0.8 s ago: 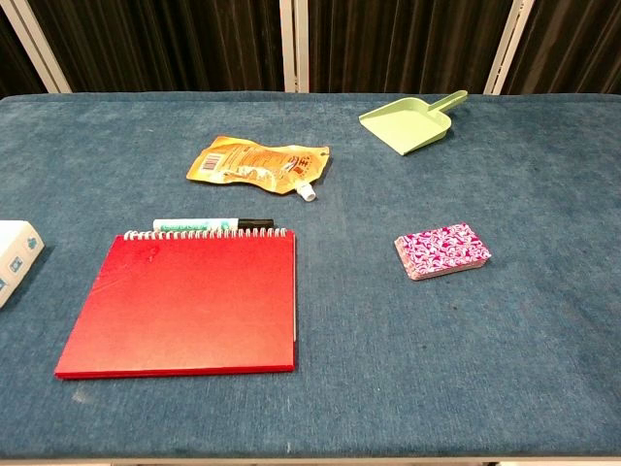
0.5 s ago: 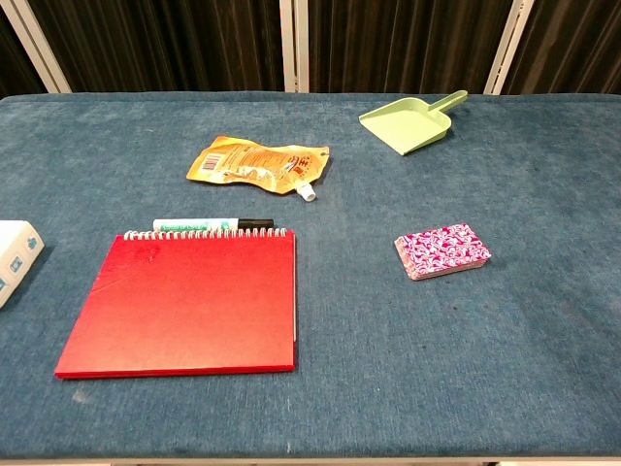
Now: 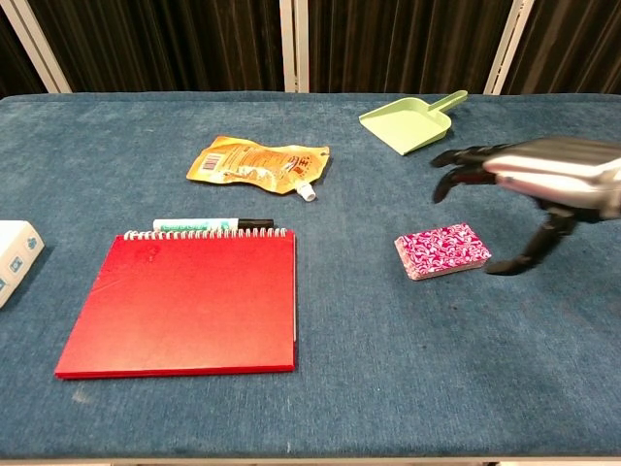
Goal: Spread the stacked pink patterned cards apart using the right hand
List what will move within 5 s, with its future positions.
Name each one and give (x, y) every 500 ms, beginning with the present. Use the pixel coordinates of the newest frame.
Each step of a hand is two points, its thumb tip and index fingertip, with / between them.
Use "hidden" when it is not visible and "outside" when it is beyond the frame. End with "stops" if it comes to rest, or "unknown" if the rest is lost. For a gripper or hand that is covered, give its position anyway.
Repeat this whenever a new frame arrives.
pink patterned card packet: (444, 248) (443, 248) (443, 244) (464, 211) (486, 186) (475, 183) (473, 187) stops
pink patterned card packet: (440, 250) (440, 250) (440, 250) (440, 250) (440, 250) (440, 250) (440, 250) (440, 250) (438, 250) (440, 245) (477, 233)
right robot hand: (486, 270)/(436, 201) (456, 269)/(420, 224) (452, 267)/(420, 226) (472, 234)/(442, 194) (492, 207)/(468, 170) (480, 201)/(458, 165) (492, 217)/(453, 171) (470, 263)/(434, 221) (459, 268)/(428, 227) (453, 264)/(427, 223) (492, 253)/(463, 210)

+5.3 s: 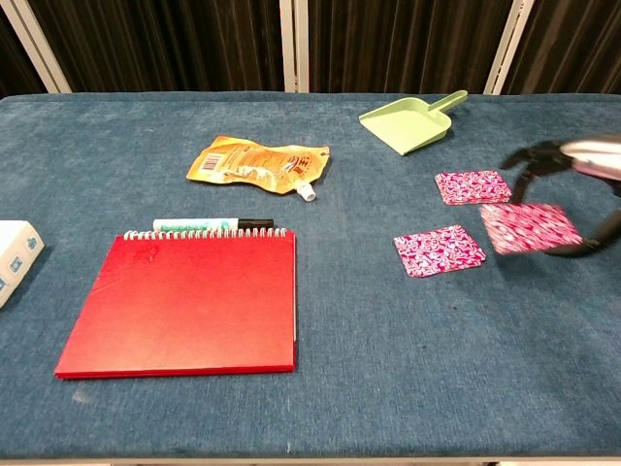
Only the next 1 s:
pink patterned card packet: (530, 228) (569, 281) (556, 272)
right robot hand: (546, 251)/(514, 204) (585, 304)/(551, 256) (599, 281)/(544, 210)

